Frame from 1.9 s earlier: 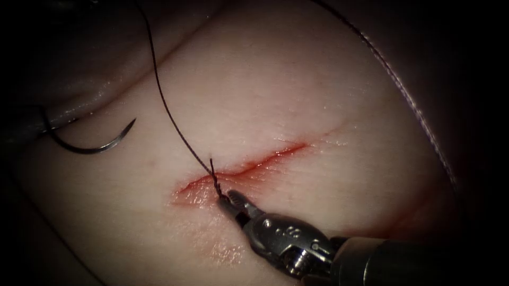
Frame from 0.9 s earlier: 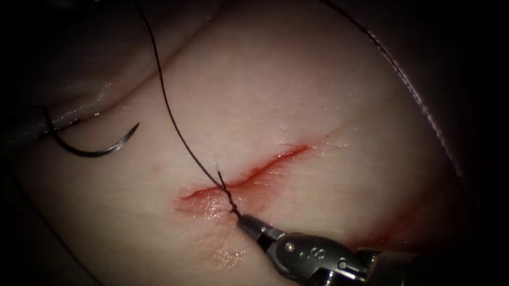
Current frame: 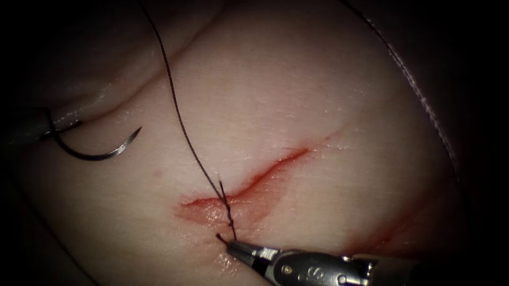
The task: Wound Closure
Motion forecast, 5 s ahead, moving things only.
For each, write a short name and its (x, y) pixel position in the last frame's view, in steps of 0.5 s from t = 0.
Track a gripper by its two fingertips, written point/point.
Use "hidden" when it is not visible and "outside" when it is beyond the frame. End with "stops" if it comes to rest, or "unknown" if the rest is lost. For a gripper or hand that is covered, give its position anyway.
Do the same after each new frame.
dark suture thread: (247, 95) (247, 95) (274, 83) (215, 175) (221, 182) (227, 190) (232, 195) (238, 193) (244, 191) (249, 193) (253, 194)
dark suture knot: (227, 212) (223, 200) stops
left gripper: outside outside (170, 3)/(173, 13) (200, 106)/(201, 116) (198, 130)/(198, 140) (195, 155)/(196, 164) (193, 168)/(193, 178) (190, 161)/(190, 170) stops
right gripper: (227, 249)/(230, 242) (220, 267)/(239, 223) (235, 203)/(240, 190) (217, 179)/(220, 173) (198, 159)/(200, 153) (178, 140)/(179, 133) (175, 135)/(176, 128) (189, 170)/(188, 162) (194, 210)/(187, 199) (207, 231)/(191, 211) (220, 252)/(194, 222)

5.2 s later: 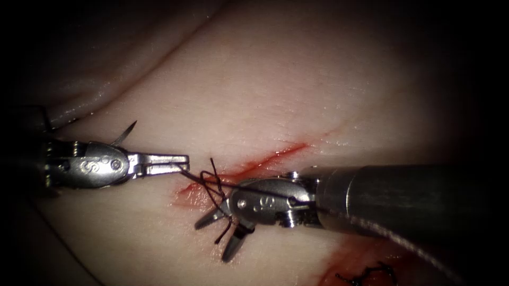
dark suture thread: (254, 195) (235, 211) (216, 226) (215, 230) (224, 226) (225, 222) (225, 221) (225, 217) (231, 215) (238, 211) (249, 199)
dark suture knot: (223, 200) (220, 194) (218, 188) (218, 185) (218, 181) (220, 177) (218, 172) (217, 166) (217, 169) stops
left gripper: (188, 159)/(189, 168) (212, 202)/(212, 212) (235, 245)/(235, 255) (212, 285)/(211, 285) outside outside outside outside outside outside outside
right gripper: (225, 261)/(196, 227) (218, 234)/(202, 215) (212, 208)/(208, 203) (212, 200)/(208, 195) (210, 183)/(206, 177) (205, 170)/(201, 164) (199, 165)/(195, 158) (195, 156)/(192, 149) (216, 153)/(215, 128) (236, 155)/(237, 115) (231, 169)/(232, 141)

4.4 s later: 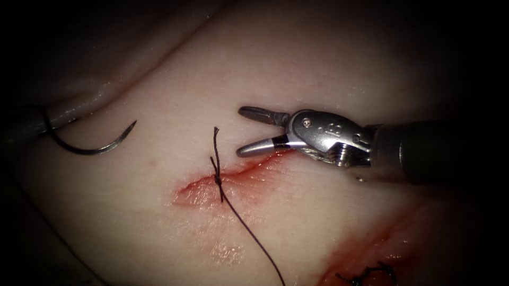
dark suture thread: (236, 213) (247, 202) (258, 190) (266, 185) (268, 201) (269, 211) (266, 207) (266, 203) (266, 191) (269, 151) (274, 98)
left gripper: outside outside outside (199, 137)/(201, 147) (209, 169)/(211, 179) (224, 189)/(226, 198) (223, 184)/(225, 193) (222, 181)/(223, 190) (204, 167)/(206, 176) (170, 122)/(172, 131) (130, 62)/(133, 71)
right gripper: (237, 153)/(239, 110) (232, 166)/(233, 136) (226, 180)/(227, 162) (222, 185)/(223, 178) (216, 165)/(218, 158) (203, 153)/(213, 139) (203, 139)/(225, 118) (200, 137)/(212, 126) (203, 135)/(208, 128) (213, 147)/(218, 140) (222, 170)/(226, 164)

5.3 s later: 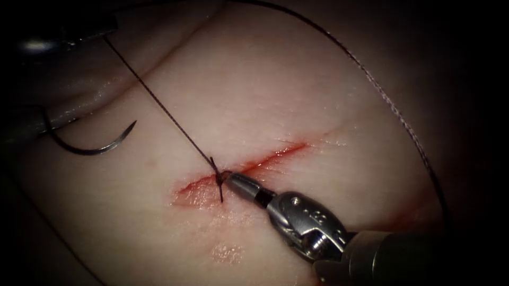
dark suture thread: (258, 83) (254, 91) (253, 95) (265, 85) (268, 102) (247, 156) (211, 195) (203, 207) (202, 208) (201, 210) (200, 213)
left gripper: (115, 19)/(118, 29) outside outside (150, 12)/(154, 22) (158, 46)/(162, 56) (165, 92)/(169, 105) (178, 126)/(182, 141) (184, 128)/(188, 145) (191, 132)/(196, 151) (198, 137)/(203, 156) (204, 144)/(209, 163)
right gripper: (226, 181)/(230, 175) (223, 196)/(227, 189) (223, 207)/(228, 200) (226, 222)/(243, 195) (227, 225)/(247, 185) (221, 208)/(233, 171) (220, 200)/(236, 157) (203, 193)/(222, 152) (193, 186)/(211, 145) (182, 180)/(200, 139) (176, 175)/(192, 135)

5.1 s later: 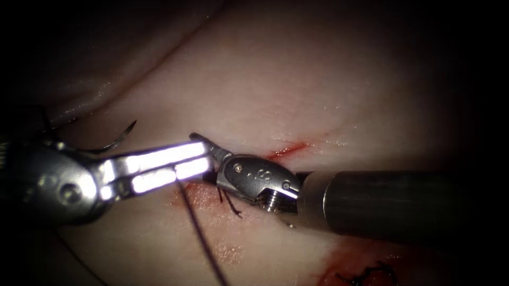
dark suture thread: (200, 215) (203, 215) (206, 216) (266, 226) (371, 215) (348, 215) (315, 209) (339, 201) (356, 196) (361, 200) (365, 199)
left gripper: (205, 146)/(210, 165) (207, 143)/(211, 163) (214, 169)/(219, 188) (274, 209)/(278, 228) (361, 211)/(365, 245) (305, 194)/(310, 280) (251, 191)/(257, 285) (282, 193)/(292, 281) (331, 197)/(340, 280) (332, 207)/(338, 285) (288, 204)/(296, 285)
right gripper: (175, 174)/(191, 135) (169, 173)/(184, 136) (181, 183)/(195, 149) (257, 175)/(276, 133) (353, 147)/(373, 105) (382, 142)/(400, 101) (410, 132)/(425, 92) (418, 127)/(434, 86) (402, 130)/(418, 89) (396, 132)/(412, 90) (369, 134)/(385, 90)

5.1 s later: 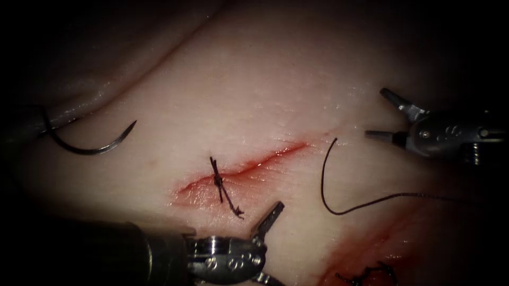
dark suture thread: (366, 199) (366, 199) (366, 199) (366, 199) (366, 199) (366, 199) (366, 199) (366, 208) (359, 222) (354, 228) (354, 230)
left gripper: (281, 203)/(289, 285) (252, 193)/(270, 257) (238, 190)/(251, 241) (247, 199)/(253, 228) (245, 199)/(250, 225) (241, 201)/(245, 218) (238, 203)/(239, 211) (236, 202)/(236, 211) stops
right gripper: (365, 134)/(381, 90) (325, 146)/(341, 98) (289, 175)/(301, 128) (289, 177)/(301, 130) (289, 180)/(301, 133) (281, 176)/(287, 150) (273, 173)/(274, 167) (252, 192)/(252, 163) (234, 208)/(233, 164) (215, 210)/(212, 168) (197, 208)/(193, 168)

